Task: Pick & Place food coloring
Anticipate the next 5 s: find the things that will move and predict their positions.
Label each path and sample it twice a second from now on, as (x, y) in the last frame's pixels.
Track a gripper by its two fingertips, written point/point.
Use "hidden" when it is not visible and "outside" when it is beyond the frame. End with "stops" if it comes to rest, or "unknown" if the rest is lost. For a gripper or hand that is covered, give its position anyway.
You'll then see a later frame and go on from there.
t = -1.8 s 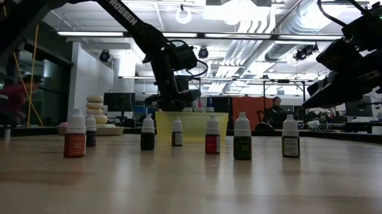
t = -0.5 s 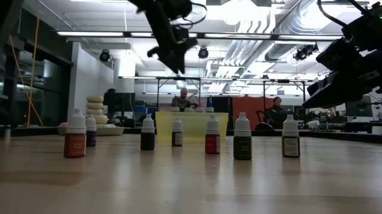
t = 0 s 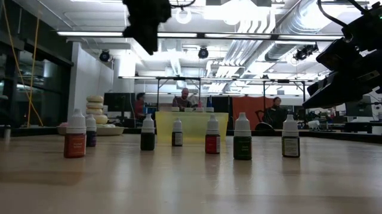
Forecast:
purple food coloring bottle: (91, 131) (91, 131) (91, 131) (91, 131) (91, 131) (91, 131) (91, 131) (94, 131) (100, 125) (113, 111) (125, 98)
left gripper: (156, 52)/(150, 55) (111, 69)/(111, 67) (93, 96)/(95, 95) (73, 100)/(91, 107) (72, 110)/(97, 113) (77, 120)/(104, 124) (81, 124)/(103, 128) (88, 126)/(101, 128) (97, 121)/(104, 122) (113, 107)/(114, 108) (128, 93)/(124, 94)

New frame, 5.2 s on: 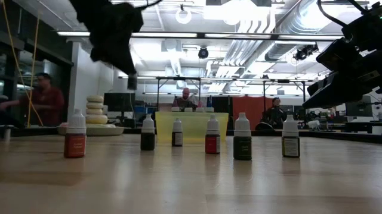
purple food coloring bottle: (133, 77) (149, 45) (177, 53) hidden hidden hidden hidden hidden hidden hidden hidden
left gripper: (135, 74)/(130, 75) (151, 42)/(146, 43) (180, 52)/(175, 53) (186, 76)/(181, 76) (192, 99)/(187, 100) (194, 117)/(190, 117) (194, 121)/(185, 122) (195, 122)/(184, 123) (196, 111)/(186, 112) (197, 92)/(190, 93) (199, 73)/(193, 75)

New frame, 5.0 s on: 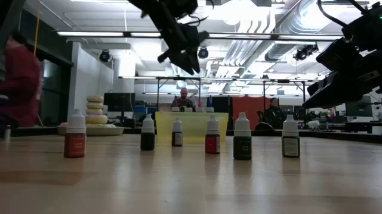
left gripper: (199, 73)/(193, 75) (176, 69)/(171, 74) (153, 66)/(148, 72) (151, 76)/(151, 79) (154, 88)/(159, 88) (159, 106)/(167, 104) (164, 121)/(173, 119) (169, 128)/(179, 124) (178, 124)/(188, 121) (178, 131)/(188, 130) (178, 131)/(187, 129)

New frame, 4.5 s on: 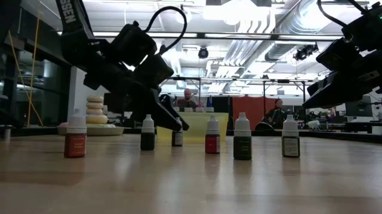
dark bottle with white label: (177, 132) (177, 132) (177, 132) (177, 132) (177, 132) (179, 126) (179, 107) (176, 90) (172, 84) (171, 85) (174, 96)
left gripper: (178, 131)/(188, 130) (178, 131)/(187, 129) (178, 131)/(185, 129) (178, 131)/(184, 128) (178, 131)/(184, 128) (180, 124)/(185, 122) (179, 105)/(183, 103) (176, 90)/(180, 87) (174, 85)/(174, 83) (173, 85)/(169, 84) (177, 96)/(173, 96)

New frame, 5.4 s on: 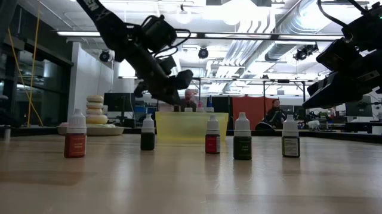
left gripper: (180, 105)/(175, 105) (179, 114)/(174, 114) (176, 121)/(171, 121) (178, 121)/(170, 121) (180, 121)/(171, 121) (192, 105)/(184, 106) (214, 66)/(208, 68) (217, 35)/(214, 39) (219, 27)/(200, 30) (252, 51)/(238, 57) (286, 79)/(279, 88)

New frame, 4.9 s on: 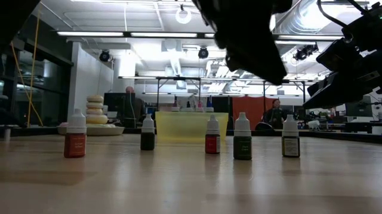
left gripper: (285, 75)/(278, 85) (289, 91)/(282, 98) (294, 106)/(285, 112) (295, 124)/(286, 126) (296, 133)/(287, 131) (303, 123)/(291, 124) (300, 124)/(289, 126) (302, 129)/(292, 128) (295, 131)/(289, 130) stops

